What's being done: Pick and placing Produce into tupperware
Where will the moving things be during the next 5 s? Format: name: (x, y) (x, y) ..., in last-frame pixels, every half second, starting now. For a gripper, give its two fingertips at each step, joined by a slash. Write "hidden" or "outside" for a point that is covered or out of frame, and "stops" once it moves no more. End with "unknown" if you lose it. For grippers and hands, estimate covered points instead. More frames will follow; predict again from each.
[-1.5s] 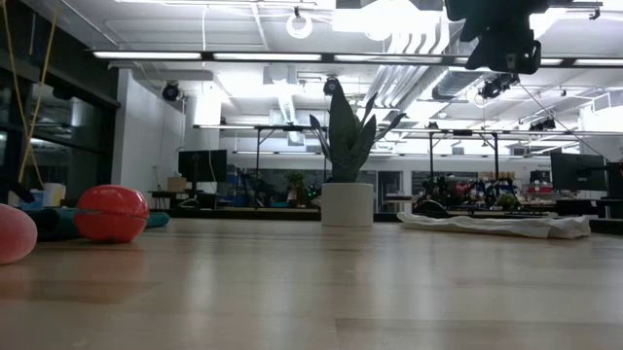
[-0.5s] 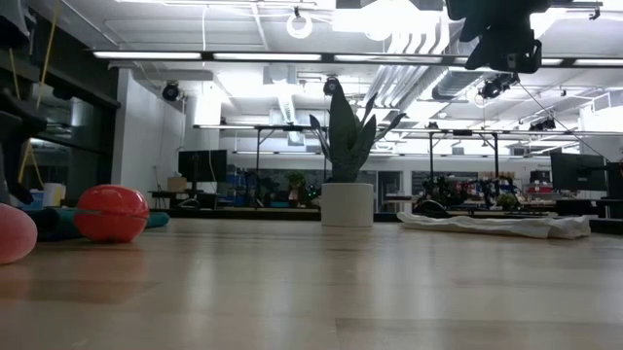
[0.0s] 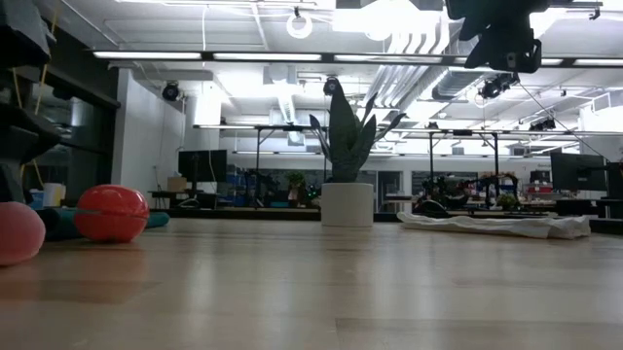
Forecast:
pink toy peach: (11, 233) (6, 233) (1, 233) (4, 216) (10, 195) (159, 85) (210, 33) hidden hidden hidden hidden
robot's left gripper: (33, 251)/outside (37, 247)/outside (39, 245)/outside (24, 248)/outside (46, 212)/(2, 211) (180, 100)/(169, 86) (236, 21)/(235, 4) outside outside outside outside
robot's right gripper: (462, 44)/(468, 68) (461, 45)/(466, 68) (461, 45)/(466, 69) (461, 45)/(466, 68) (460, 44)/(465, 67) (445, 27)/(450, 53) (430, 7)/(433, 35) outside/(415, 24) outside/(391, 6) outside outside

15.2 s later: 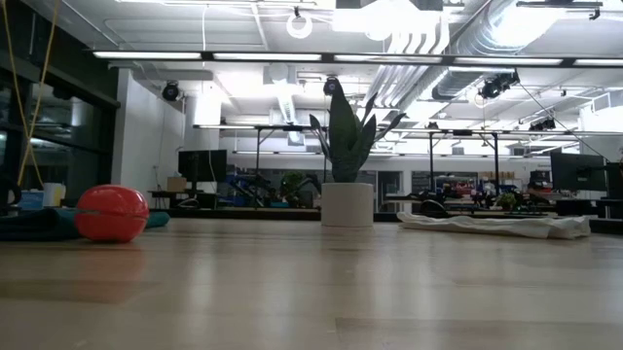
robot's left gripper: outside outside outside outside outside outside outside outside outside (81, 51)/(53, 16) (73, 115)/(35, 76)
robot's right gripper: outside outside outside outside outside outside outside outside/(615, 33) outside/(491, 22) outside/(455, 22) outside/(444, 10)

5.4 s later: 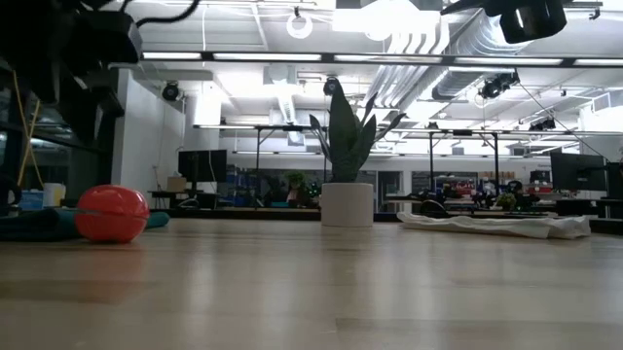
robot's left gripper: (91, 140)/(54, 102) (110, 167)/(71, 131) (135, 190)/(94, 164) (142, 204)/(96, 180) (142, 202)/(93, 175) (146, 200)/(97, 173) (149, 201)/(101, 178) (143, 217)/(95, 196) (141, 215)/(90, 189) (144, 226)/(97, 204) (144, 227)/(98, 206)
robot's right gripper: outside/(441, 12) outside/(441, 11) outside/(443, 9) outside/(443, 10) outside/(442, 11) outside/(436, 16) outside/(432, 20) stops

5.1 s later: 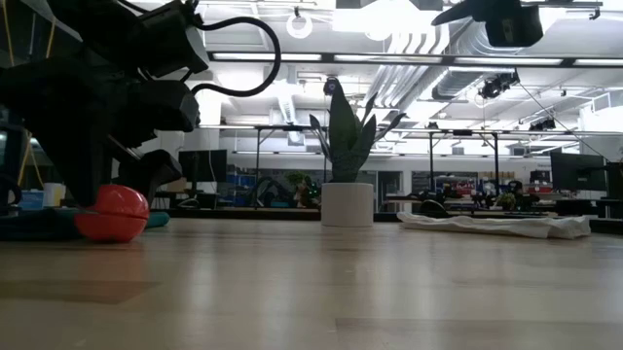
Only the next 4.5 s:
red toy tomato: (111, 214) (111, 213) (110, 213) (129, 194) (201, 123) (254, 55) (295, 0) hidden hidden hidden
robot's left gripper: (144, 227)/(98, 206) (141, 227)/(100, 208) (136, 225)/(97, 205) (152, 210)/(117, 188) (219, 141)/(192, 115) (268, 72)/(250, 42) outside outside outside outside
robot's right gripper: outside/(430, 23) outside/(432, 26) outside/(431, 27) outside/(431, 27) outside/(430, 27) outside/(430, 27) outside outside outside outside

